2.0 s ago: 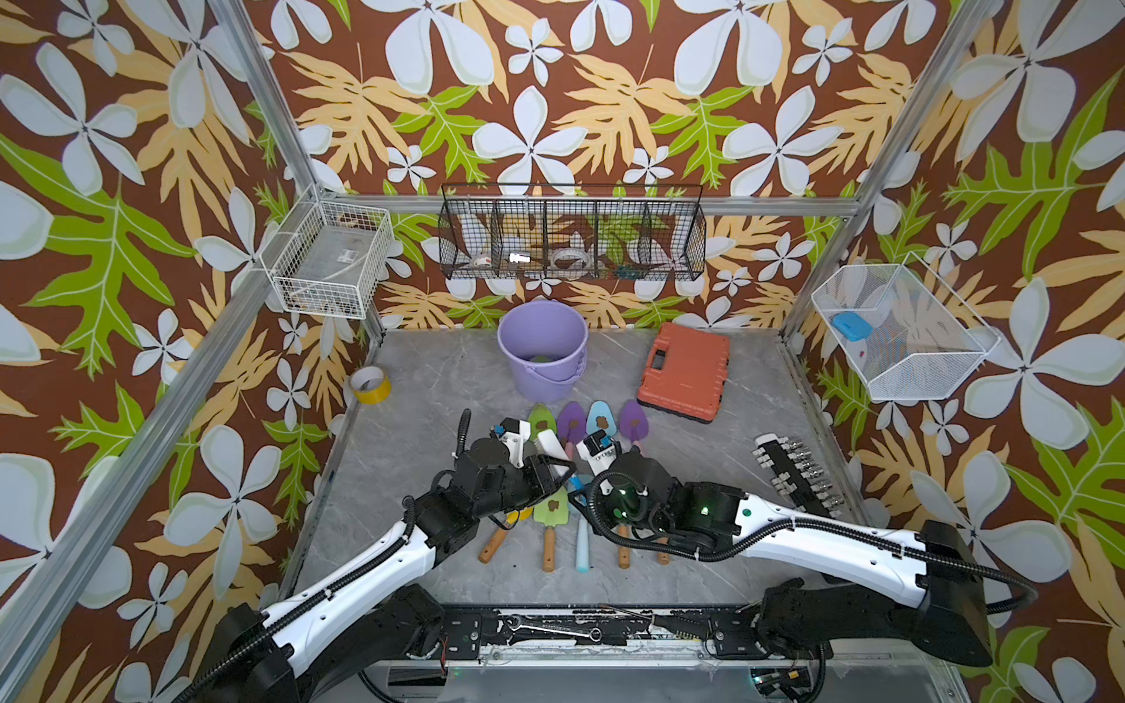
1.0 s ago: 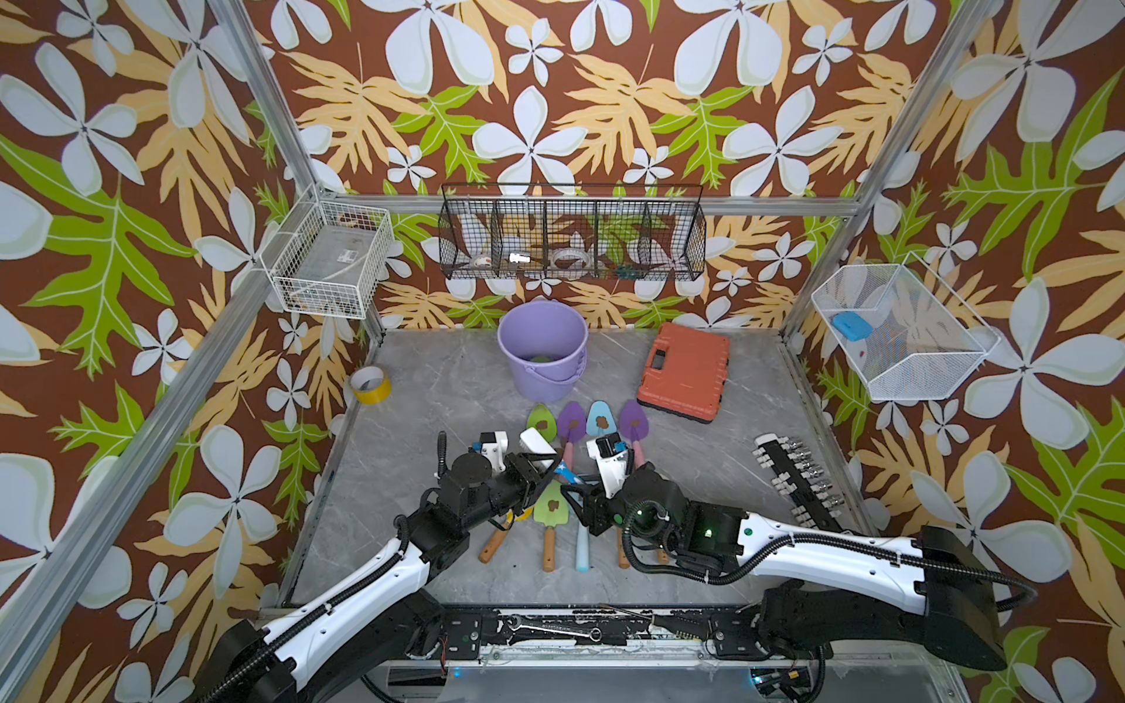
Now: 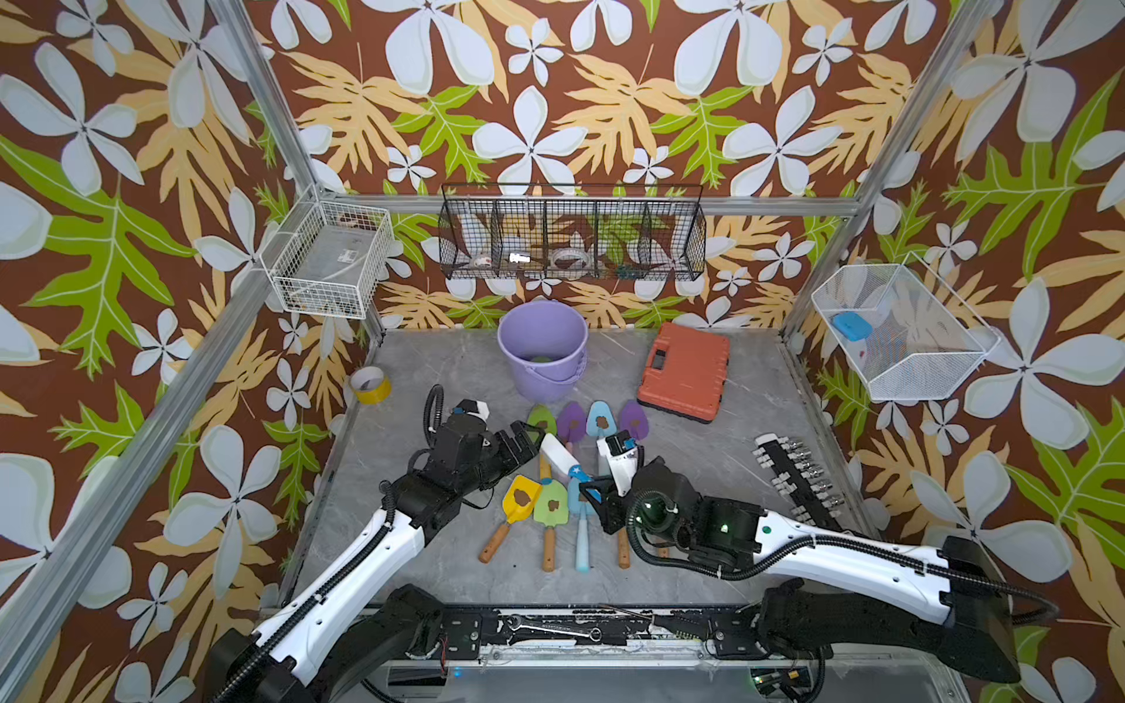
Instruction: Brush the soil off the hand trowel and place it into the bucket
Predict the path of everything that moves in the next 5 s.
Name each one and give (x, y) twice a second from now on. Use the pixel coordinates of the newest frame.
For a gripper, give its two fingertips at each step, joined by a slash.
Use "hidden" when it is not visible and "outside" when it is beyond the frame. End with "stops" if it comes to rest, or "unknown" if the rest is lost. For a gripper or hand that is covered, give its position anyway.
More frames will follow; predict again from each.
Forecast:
white brush with blue handle: (573, 469) (585, 480) (589, 482) (589, 480) (589, 480) (590, 478) (599, 460) (598, 449) (578, 460) stops
yellow trowel with wooden handle: (510, 517) (510, 517) (510, 515) (506, 513) (506, 513) (500, 511) (520, 479) (534, 447) (534, 456) (531, 466) (529, 472)
robot's left gripper: (512, 455)/(542, 432) (480, 526)/(520, 515) (485, 538)/(513, 529) (486, 542)/(505, 536) (490, 543)/(511, 537) (492, 544)/(503, 541) (520, 516)/(531, 515) (519, 473)/(530, 476) (519, 487)/(529, 493) stops
robot's right gripper: (581, 486)/(586, 483) (601, 501)/(607, 499) (599, 498)/(605, 495) (601, 498)/(606, 495) (598, 496)/(603, 494) (600, 496)/(606, 494) (607, 474)/(613, 472) (611, 465)/(617, 461) (586, 481)/(592, 476) (588, 475)/(594, 471) (571, 489)/(577, 485)

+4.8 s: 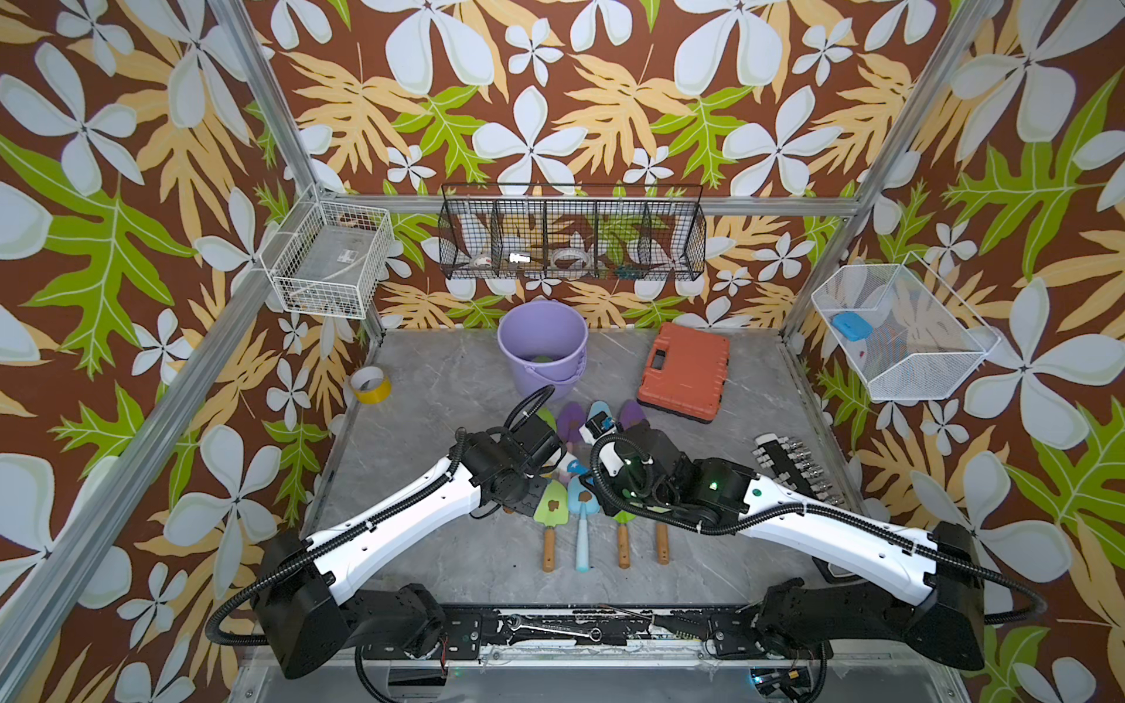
white brush with blue handle: (571, 466) (575, 457) (580, 448) (584, 439) (586, 433) (589, 427) (599, 420) (600, 421) (594, 429) (584, 451) (583, 444)
yellow trowel with wooden handle: (529, 473) (529, 471) (529, 469) (529, 467) (533, 467) (536, 467) (541, 450) (541, 440) (538, 434) (531, 431) (524, 425)
robot's left gripper: (517, 492)/(527, 496) (514, 492)/(524, 497) (516, 490)/(526, 495) (518, 484)/(528, 488) (519, 489)/(529, 492) (524, 487)/(534, 490) (535, 473)/(536, 470) (537, 468)/(536, 465) (533, 461)/(533, 457) (528, 456)/(528, 453) (522, 450)/(525, 447)
robot's right gripper: (582, 479)/(587, 475) (590, 469)/(596, 465) (568, 486)/(573, 482) (595, 454)/(601, 452) (587, 467)/(593, 464) (597, 441)/(602, 439) (617, 433)/(622, 433) (607, 435)/(610, 435) (605, 447)/(607, 447) (589, 469)/(592, 469) (592, 459)/(597, 459)

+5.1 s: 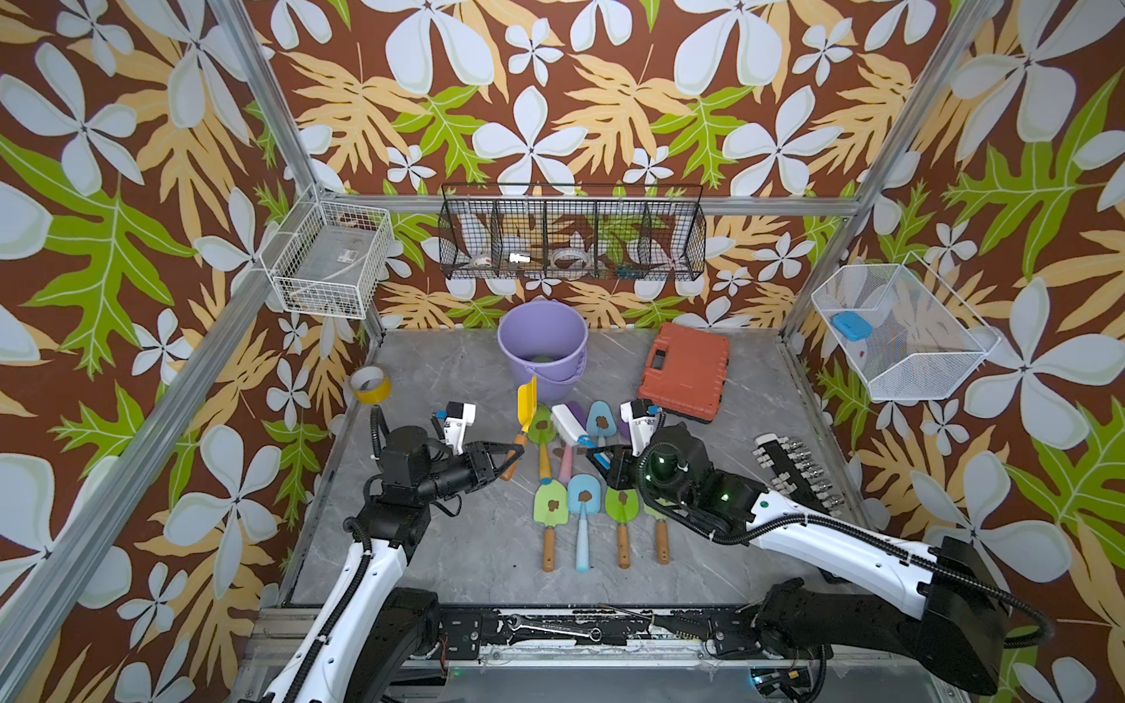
white brush with blue handle: (584, 441) (568, 424) (548, 446) (534, 460) (555, 441) (580, 433) (609, 422) (622, 440) (624, 475) (627, 511) (623, 524)
yellow trowel with wooden handle: (522, 424) (519, 462) (497, 457) (493, 451) (502, 453) (515, 431) (528, 358) hidden hidden hidden hidden
robot's left gripper: (519, 452)/(522, 449) (516, 486)/(522, 483) (496, 475)/(506, 473) (489, 474)/(500, 475) (499, 477)/(510, 479) (510, 455)/(520, 458) (514, 370)/(525, 371) (533, 350)/(543, 350) (522, 351)/(541, 349) (537, 463)/(557, 466) (530, 542)/(554, 543)
robot's right gripper: (589, 453)/(593, 453) (575, 439)/(580, 439) (548, 464)/(554, 462) (546, 470)/(551, 467) (566, 450)/(572, 448) (587, 448)/(593, 446) (621, 435)/(627, 434) (629, 436)/(635, 435) (629, 438)/(635, 437) (638, 494)/(643, 492) (626, 548)/(633, 546)

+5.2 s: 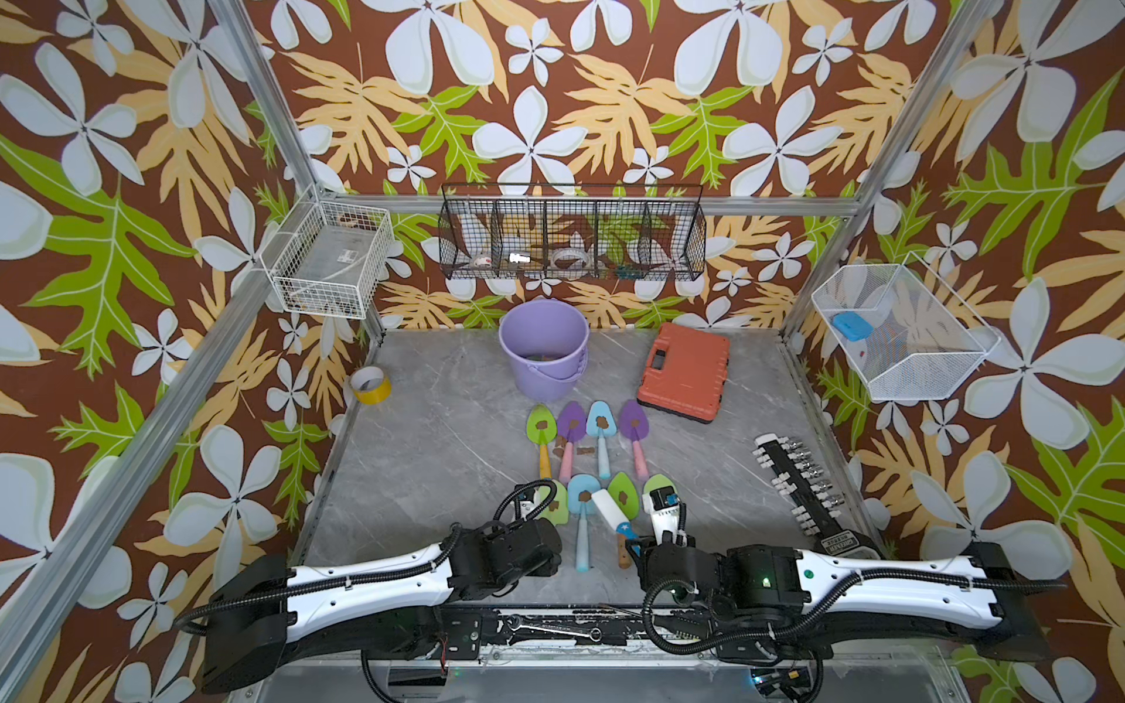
white brush with blue handle: (621, 524) (622, 520) (621, 518) (620, 502) (619, 486) (612, 477) (597, 479) (581, 481) (576, 477) (579, 472) (567, 477)
pale green trowel with wooden handle: (550, 524) (552, 525) (556, 525) (553, 518) (550, 511) (546, 503) (540, 495) (534, 486) (529, 483) (524, 487) (522, 489)
robot's left gripper: (533, 545)/(558, 545) (538, 552)/(558, 553) (544, 552)/(551, 553) (541, 545)/(551, 546) (528, 544)/(538, 546) (515, 516)/(526, 519) (517, 506)/(527, 511) (516, 512)/(526, 517) (510, 510)/(520, 514) stops
robot's right gripper: (628, 543)/(634, 542) (628, 538)/(634, 536) (626, 537)/(632, 535) (626, 526)/(633, 525) (622, 514)/(628, 513) (626, 485)/(633, 483) (589, 492)/(595, 488) (597, 492)/(603, 489) (574, 506)/(579, 502) (583, 491)/(589, 487) (586, 488)/(592, 485)

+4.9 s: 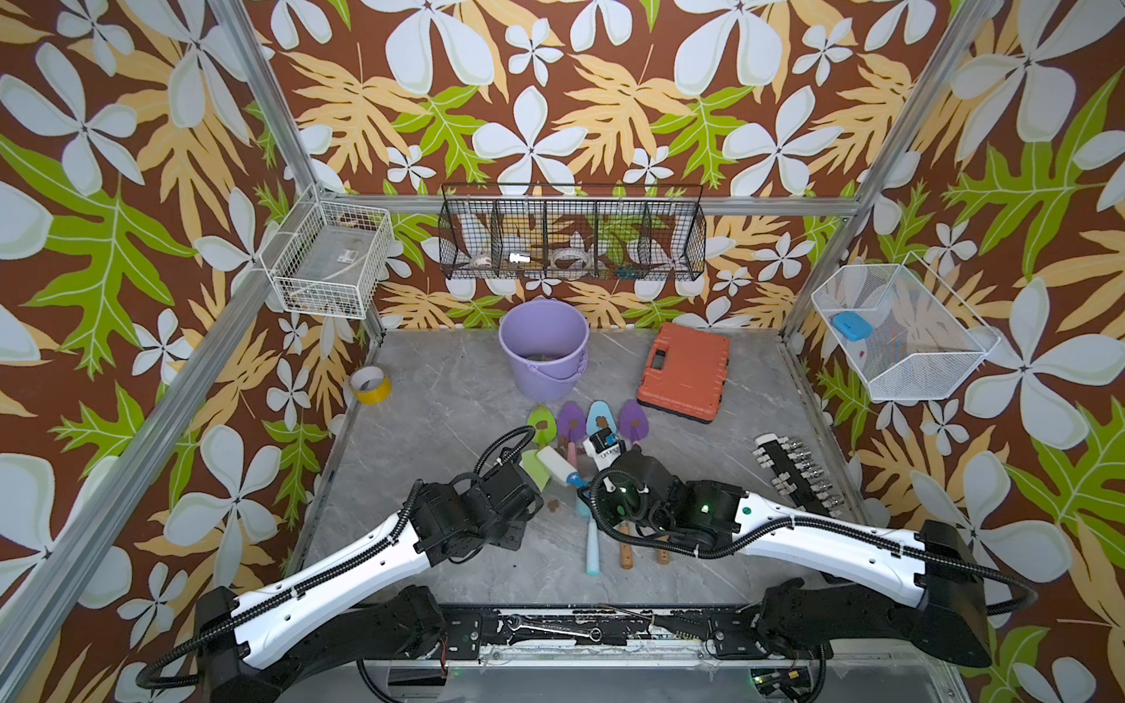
white brush with blue handle: (569, 476) (555, 482) (573, 450) (592, 436) (604, 431) (600, 434) (592, 440) (586, 449) (576, 444) (545, 457) (538, 467)
pale green trowel with wooden handle: (522, 490) (524, 486) (525, 467) (545, 464) (551, 456) (545, 451) (541, 449) (532, 438) (521, 437) (508, 453) (506, 455)
robot's left gripper: (505, 516)/(515, 519) (510, 513)/(520, 516) (514, 495)/(524, 496) (542, 493)/(548, 492) (547, 489)/(548, 486) (544, 477)/(541, 473) (543, 475)/(540, 471) (533, 469)/(531, 465) (519, 459)/(525, 456) (494, 485)/(505, 485) (499, 486)/(510, 487)
robot's right gripper: (579, 493)/(584, 490) (562, 500)/(567, 496) (591, 462)/(597, 460) (600, 452)/(605, 451) (615, 445)/(620, 445) (608, 451)/(612, 451) (600, 455)/(604, 455) (594, 477)/(598, 476) (599, 444)/(604, 442) (575, 464)/(581, 462) (549, 481)/(554, 477)

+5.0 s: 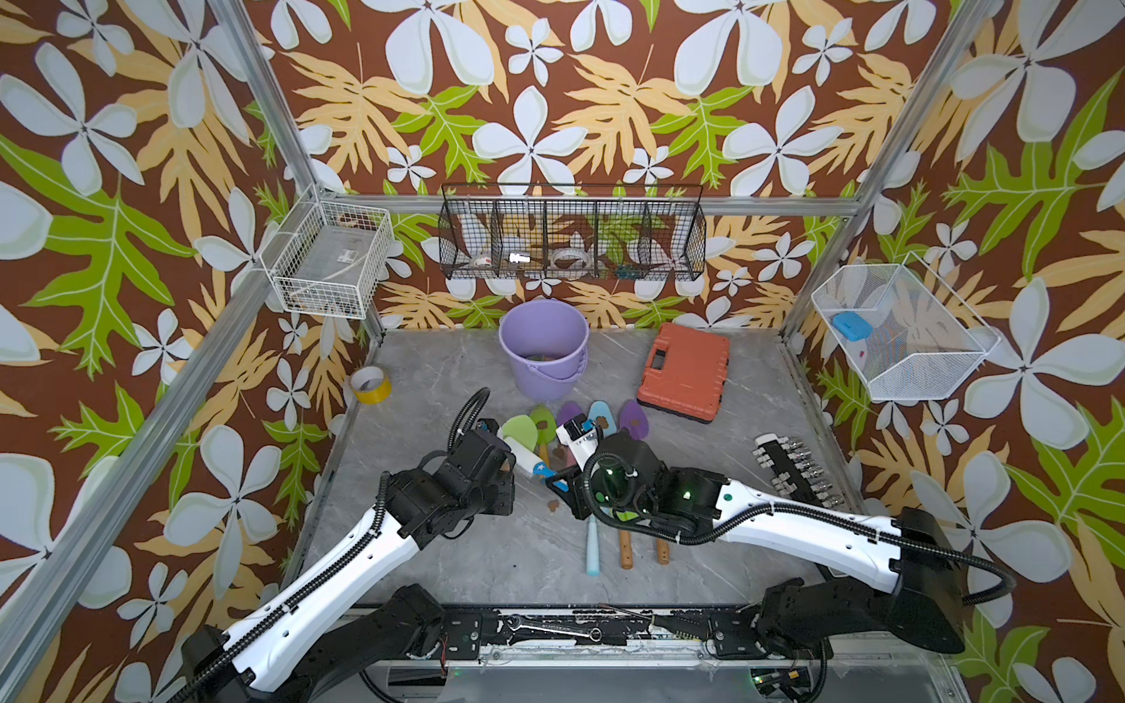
white brush with blue handle: (538, 467) (564, 446) (589, 425) (605, 417) (609, 418) (613, 420) (612, 427) (610, 435) stops
pale green trowel with wooden handle: (506, 455) (508, 428) (509, 401) (520, 360) (532, 352) (544, 344) hidden hidden hidden hidden hidden
robot's left gripper: (499, 486)/(510, 487) (505, 487)/(515, 488) (507, 455)/(517, 456) (515, 386)/(526, 386) (523, 356)/(533, 356) (538, 345)/(549, 345) (511, 362)/(532, 360) (523, 459)/(546, 456) (539, 458)/(560, 457) stops
robot's right gripper: (549, 481)/(554, 477) (547, 474)/(552, 470) (599, 432)/(604, 430) (613, 431)/(618, 430) (612, 432)/(618, 431) (619, 434)/(625, 432) (622, 435)/(627, 434) (617, 451)/(622, 451) stops

